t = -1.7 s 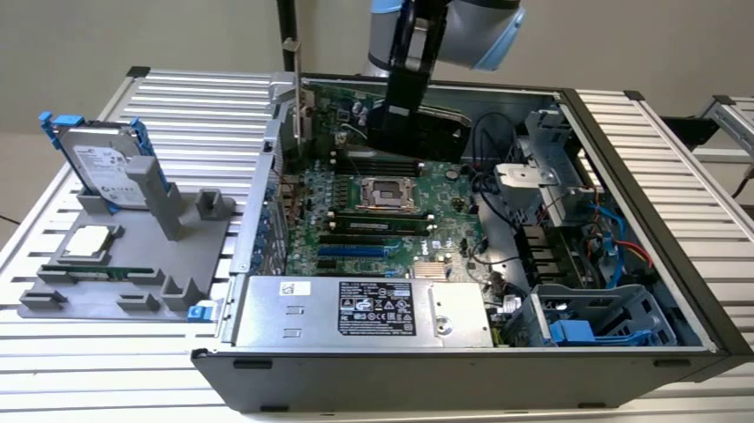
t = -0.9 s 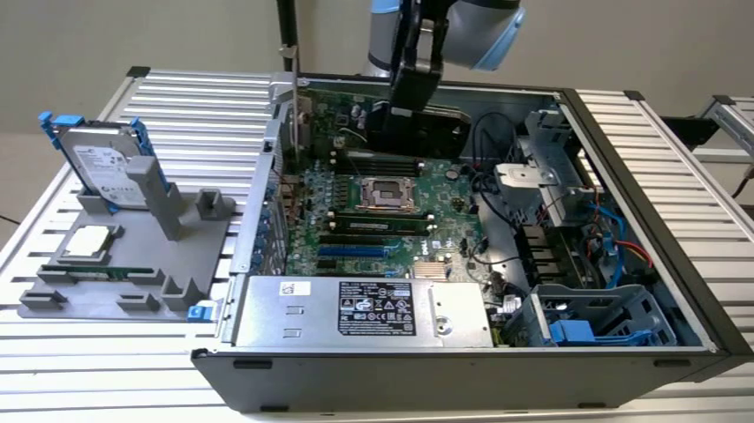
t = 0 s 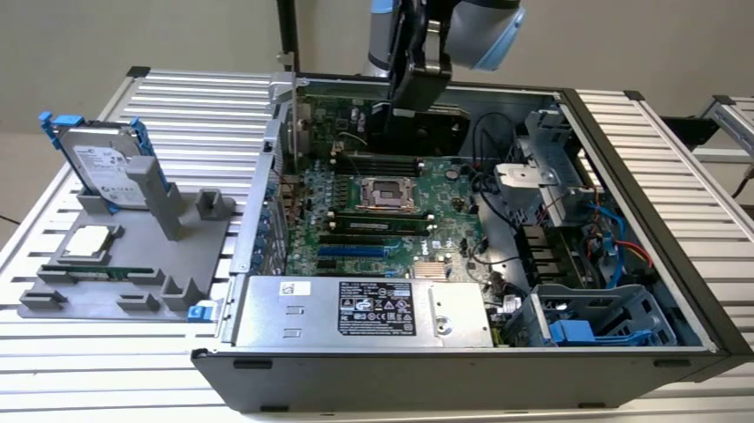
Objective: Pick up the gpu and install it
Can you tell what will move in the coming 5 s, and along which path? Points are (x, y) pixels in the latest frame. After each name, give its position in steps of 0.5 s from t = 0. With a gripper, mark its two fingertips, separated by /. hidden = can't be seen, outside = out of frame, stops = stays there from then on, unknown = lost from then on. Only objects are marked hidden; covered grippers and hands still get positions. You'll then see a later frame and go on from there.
graphics card with black cooler: (379, 125) (379, 127) (378, 128) (377, 130) (377, 131) (377, 132) (377, 133) (377, 136) (377, 139) stops
gripper: (394, 125)/(394, 125) (393, 125)/(393, 125) (393, 126)/(393, 126) (393, 126)/(393, 126) (394, 127)/(394, 127) (394, 127)/(394, 127) (393, 129)/(393, 129) (393, 133)/(393, 133) (394, 137)/(394, 137) (393, 140)/(393, 140) (393, 144)/(393, 144)

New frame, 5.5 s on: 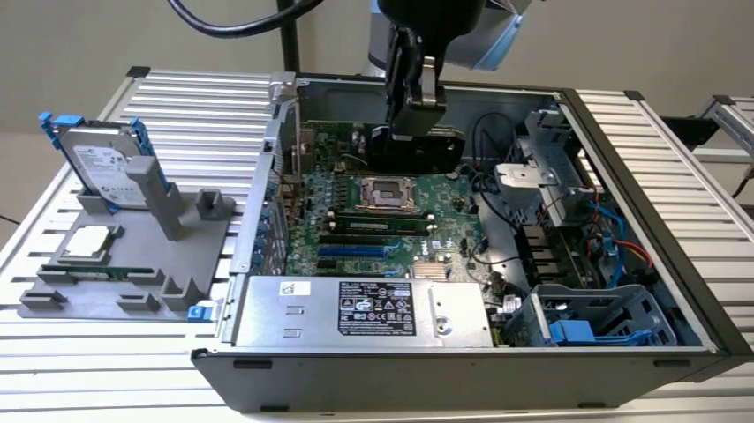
graphics card with black cooler: (377, 146) (377, 146) (377, 148) (377, 151) (377, 155) (377, 158) (377, 162) (377, 165) stops
gripper: (392, 146)/(392, 146) (392, 146)/(392, 146) (392, 147)/(392, 147) (392, 151)/(392, 151) (391, 155)/(391, 155) (391, 159)/(391, 159) (391, 162)/(391, 162) (390, 166)/(390, 166) stops

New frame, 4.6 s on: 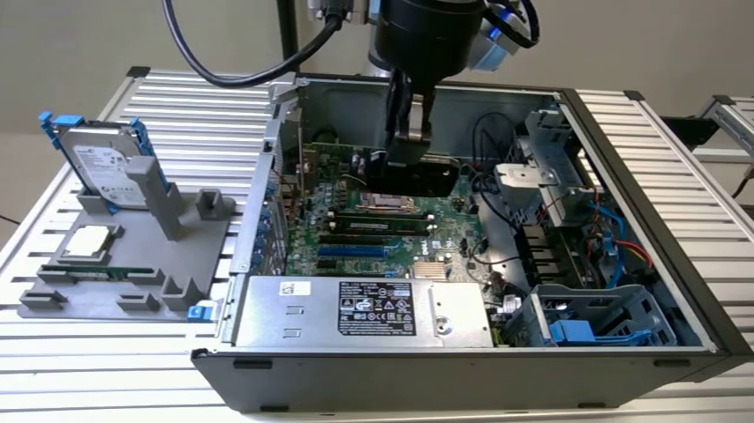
graphics card with black cooler: (377, 168) (377, 169) (376, 170) (376, 175) (376, 179) (375, 182) (374, 186) (373, 189) stops
gripper: (390, 169)/(390, 169) (390, 170)/(390, 170) (390, 172)/(390, 172) (389, 176)/(389, 176) (388, 180)/(388, 180) (388, 184)/(388, 184) (388, 187)/(388, 187) (387, 190)/(387, 190) stops

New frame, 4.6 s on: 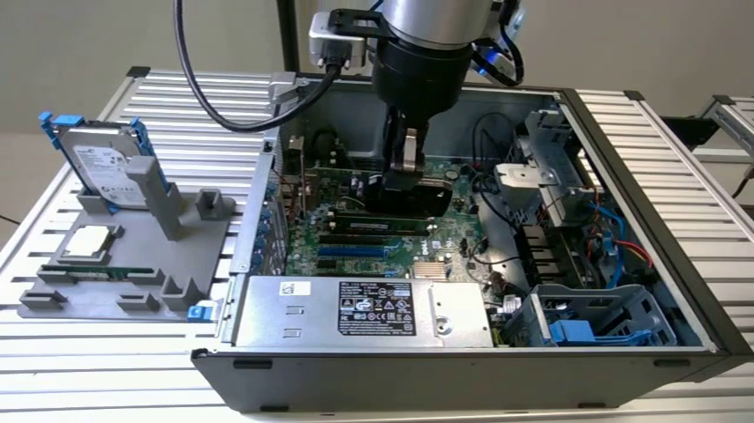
graphics card with black cooler: (373, 190) (373, 193) (373, 197) (371, 201) (369, 204) (369, 204) (369, 204) (368, 206) (365, 209) (360, 212) (357, 215)
gripper: (387, 192)/(387, 192) (387, 194)/(387, 194) (387, 198)/(387, 198) (385, 202)/(385, 202) (384, 204)/(384, 204) (383, 204)/(383, 204) (383, 205)/(383, 205) (383, 205)/(383, 205) (380, 208)/(380, 208) (374, 211)/(374, 211) (371, 215)/(371, 215)

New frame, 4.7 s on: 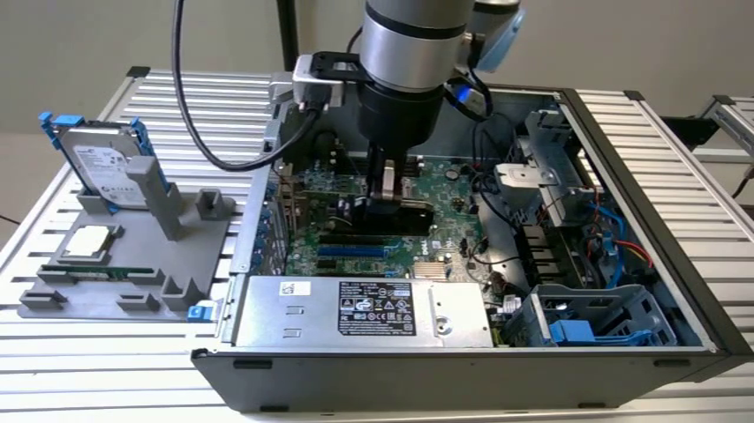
graphics card with black cooler: (358, 214) (357, 216) (355, 219) (354, 221) (353, 224) (352, 224) (352, 224) (351, 224) (348, 225) (345, 226) (342, 228)
gripper: (373, 213)/(373, 213) (371, 218)/(371, 218) (369, 222)/(369, 222) (367, 225)/(367, 225) (366, 226)/(366, 226) (365, 227)/(365, 227) (365, 227)/(365, 227) (365, 227)/(365, 227) (363, 227)/(363, 227) (359, 228)/(359, 228) (356, 230)/(356, 230)

